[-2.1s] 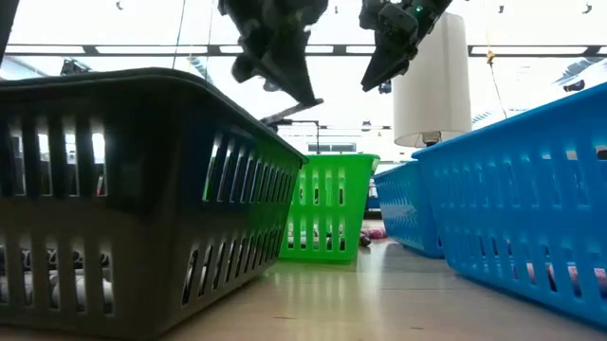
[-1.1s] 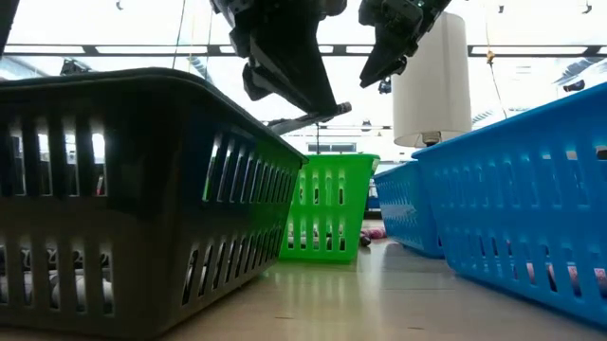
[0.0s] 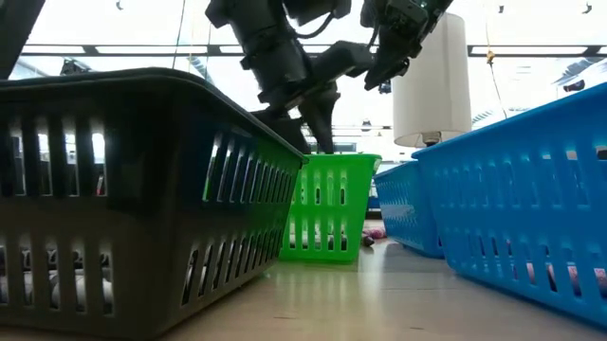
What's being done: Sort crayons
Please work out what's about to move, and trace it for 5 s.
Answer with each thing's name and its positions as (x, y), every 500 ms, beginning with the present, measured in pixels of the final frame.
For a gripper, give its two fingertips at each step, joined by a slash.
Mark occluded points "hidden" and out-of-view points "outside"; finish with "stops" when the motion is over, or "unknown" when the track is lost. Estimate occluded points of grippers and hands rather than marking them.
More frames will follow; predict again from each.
robot's left gripper: (321, 174)/(336, 167) (332, 173)/(348, 165) (310, 193)/(335, 184) (303, 196)/(331, 187) (297, 199)/(325, 191) (296, 222)/(326, 214) (280, 230)/(310, 226) (281, 238)/(311, 234) (278, 238)/(307, 235) (277, 223)/(306, 219) (265, 225)/(293, 222)
robot's right gripper: (367, 82)/(366, 89) (369, 79)/(368, 88) (373, 86)/(373, 93) (372, 85)/(373, 93) (382, 90)/(382, 98) (381, 89)/(381, 97) (378, 85)/(378, 93) stops

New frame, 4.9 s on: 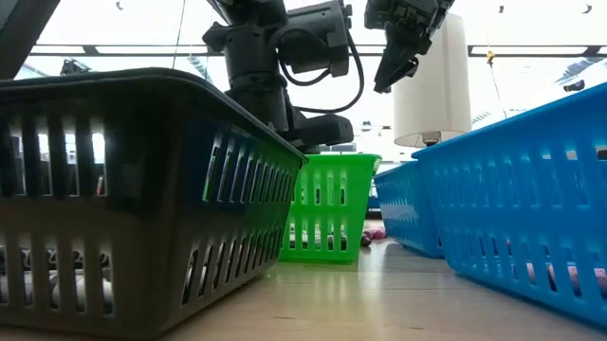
black crayon: hidden hidden hidden hidden (294, 144) (303, 126) (304, 115) (289, 93) (274, 59) (270, 25) (264, 12)
robot's left gripper: (266, 224)/(294, 222) (264, 236)/(292, 235) (267, 239)/(274, 240) (281, 220)/(282, 220) (307, 155)/(309, 154) (317, 127)/(319, 126) (317, 122)/(318, 121) (298, 117)/(299, 116) (304, 61)/(305, 60) (295, 40)/(296, 38) (288, 28)/(289, 26)
robot's right gripper: (376, 82)/(376, 91) (375, 81)/(375, 90) (375, 81)/(375, 90) (375, 81)/(375, 90) (377, 81)/(376, 90) (376, 82)/(376, 91) (376, 82)/(376, 91) (376, 81)/(376, 90) (377, 81)/(376, 90) (379, 76)/(377, 86) (366, 64)/(364, 75)

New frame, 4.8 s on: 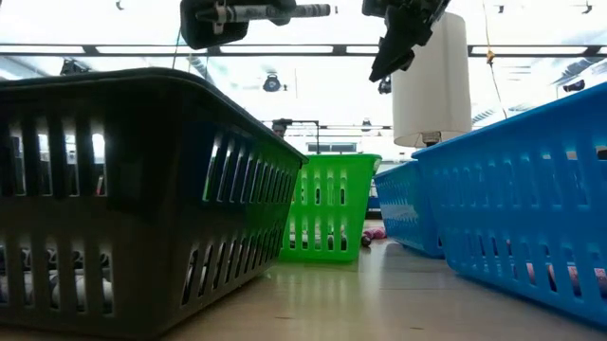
robot's left gripper: (290, 28)/(291, 26) (288, 97)/(289, 96) (284, 209)/(288, 208) (296, 150)/(307, 137) (302, 161)/(317, 153) (301, 173)/(324, 164) (285, 213)/(309, 208) (285, 236)/(310, 233) (283, 237)/(291, 237) (295, 221)/(297, 220) (312, 162)/(313, 161)
robot's right gripper: (374, 69)/(372, 80) (360, 59)/(359, 71) (361, 60)/(359, 71) (362, 61)/(360, 72) (387, 78)/(386, 84) (392, 65)/(392, 71) (386, 60)/(387, 67) stops

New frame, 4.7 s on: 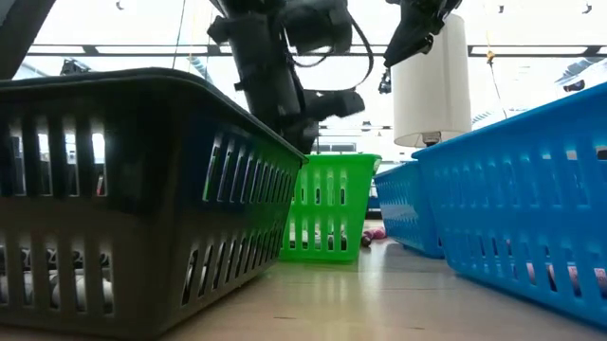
robot's left gripper: (303, 201)/(305, 201) (334, 136)/(335, 135) (344, 118)/(344, 117) (333, 152)/(341, 143) (325, 167)/(337, 159) (308, 220)/(327, 215) (307, 221)/(327, 216) (313, 221)/(333, 216) (307, 236)/(324, 233) (306, 236)/(306, 236) (312, 207)/(313, 207)
robot's right gripper: (385, 59)/(385, 66) (385, 59)/(386, 67) (385, 59)/(385, 66) (381, 56)/(382, 64) (379, 50)/(380, 59) (374, 46)/(375, 55) stops

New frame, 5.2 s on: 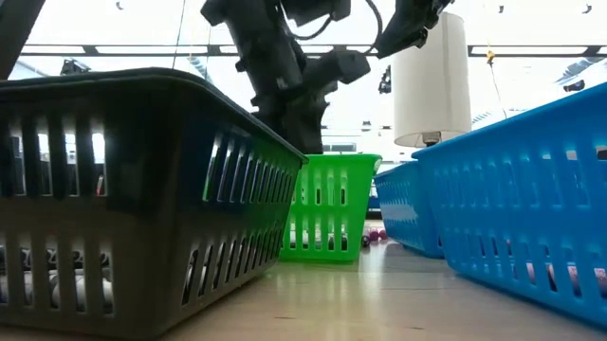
gray crayon: hidden hidden (301, 139) (307, 185) (313, 231) (314, 241) stops
robot's left gripper: (319, 178)/(319, 178) (350, 121)/(351, 120) (336, 146)/(339, 140) (339, 158)/(352, 150) (339, 205)/(362, 197) (320, 213)/(343, 207) (277, 178)/(288, 179) (256, 123)/(265, 124) (244, 136)/(254, 133) (217, 124)/(228, 115) (220, 114)/(232, 104)
robot's right gripper: (377, 50)/(378, 58) (377, 50)/(378, 58) (377, 50)/(378, 58) (376, 49)/(377, 57) (374, 48)/(375, 56) (395, 61)/(391, 71) (427, 123)/(416, 133) (458, 164)/(435, 167) (456, 204)/(437, 204) (451, 226)/(433, 226) (460, 234)/(449, 234)

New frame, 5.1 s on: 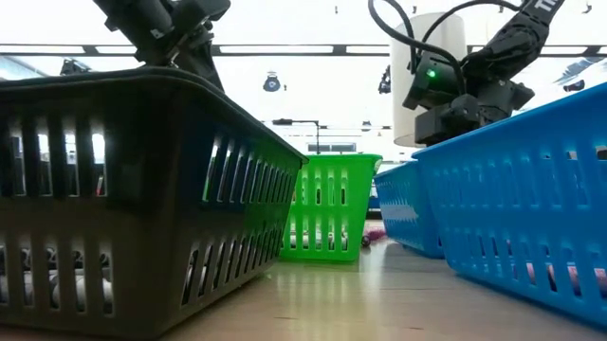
pink crayon: hidden hidden (412, 132) (453, 70) (523, 81) (555, 71) (566, 55) (568, 128) (571, 202) (573, 260) (573, 260)
robot's left gripper: (218, 116)/(230, 106) (216, 118)/(227, 109) (218, 121)/(231, 113) (266, 64)/(270, 47) (266, 62)/(270, 45) (265, 64)/(268, 47) (264, 65)/(268, 48) (263, 66)/(267, 50) outside (284, 5)/outside (281, 15)/outside
robot's right gripper: (466, 237)/(458, 237) (466, 212)/(463, 212) (432, 134)/(430, 136) (479, 68)/(477, 74) (571, 67)/(568, 74) outside outside outside outside (471, 64)/(477, 87) (384, 123)/(392, 132)

